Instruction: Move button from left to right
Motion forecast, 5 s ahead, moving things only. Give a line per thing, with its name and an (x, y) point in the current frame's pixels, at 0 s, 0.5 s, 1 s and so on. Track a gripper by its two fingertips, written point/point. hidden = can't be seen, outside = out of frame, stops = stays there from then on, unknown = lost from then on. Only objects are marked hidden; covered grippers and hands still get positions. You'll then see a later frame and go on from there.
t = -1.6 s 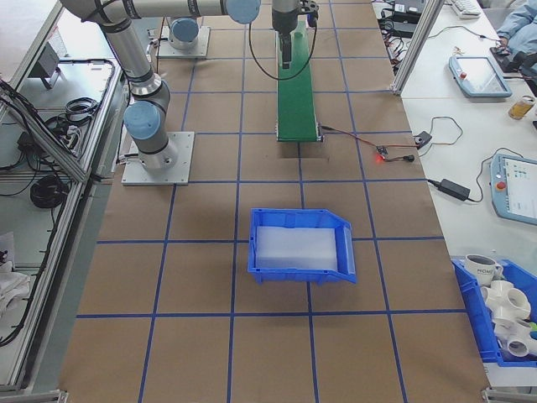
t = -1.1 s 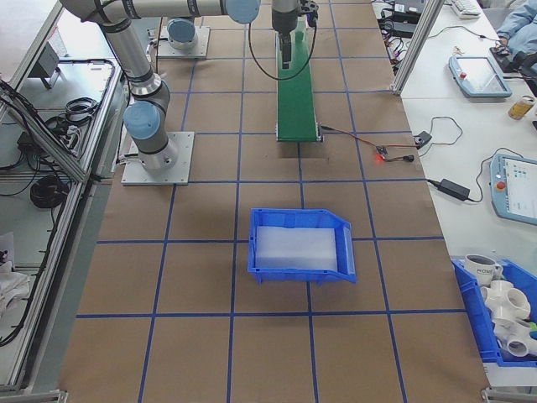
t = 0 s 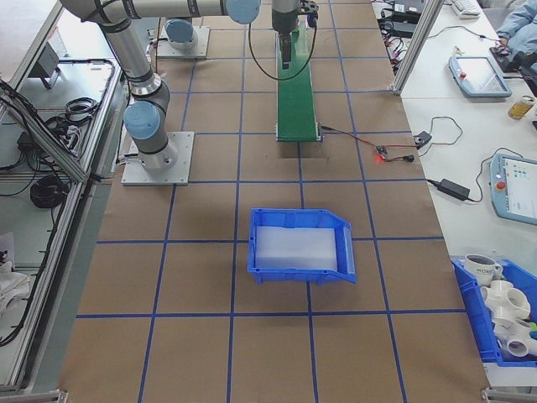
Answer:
white button with green cap: (294, 36) hidden hidden hidden hidden hidden hidden hidden hidden (298, 88) (299, 95)
black two-finger gripper: (286, 69)/(285, 58) (290, 73)/(290, 62) (295, 77)/(294, 65) (300, 84)/(299, 72) (306, 96)/(305, 83) (308, 103)/(307, 90) (306, 107)/(305, 94) (306, 107)/(306, 95) (305, 107)/(305, 94) (301, 104)/(301, 92) (303, 108)/(302, 96)

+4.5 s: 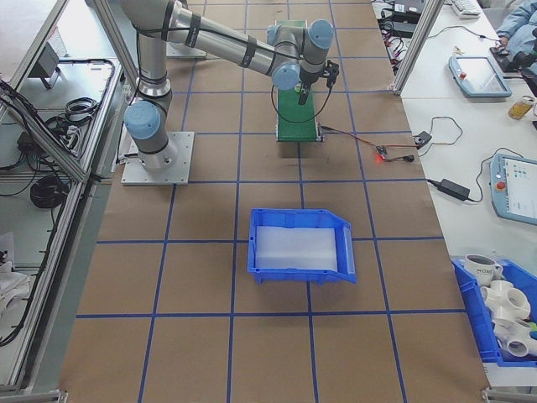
white button with green cap: (298, 88) (299, 96) (300, 103) (302, 108) (309, 109) (313, 129) (315, 162) (317, 195) (306, 226) (295, 251) (295, 251)
black two-finger gripper: (301, 104)/(300, 92) (303, 108)/(302, 97) (304, 112)/(304, 102) (308, 115)/(307, 106) (315, 114)/(313, 106) (319, 132)/(315, 125) (321, 161)/(313, 157) (324, 191)/(311, 189) (313, 222)/(300, 221) (303, 245)/(289, 243) (303, 228)/(281, 225)

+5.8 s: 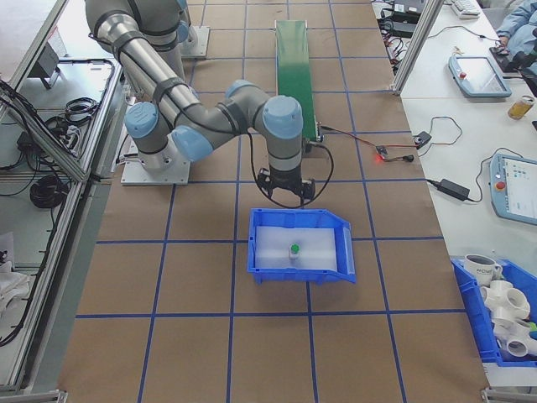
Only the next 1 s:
black two-finger gripper: (302, 202)/(269, 196) (304, 142)/(280, 130) (305, 99)/(287, 82)

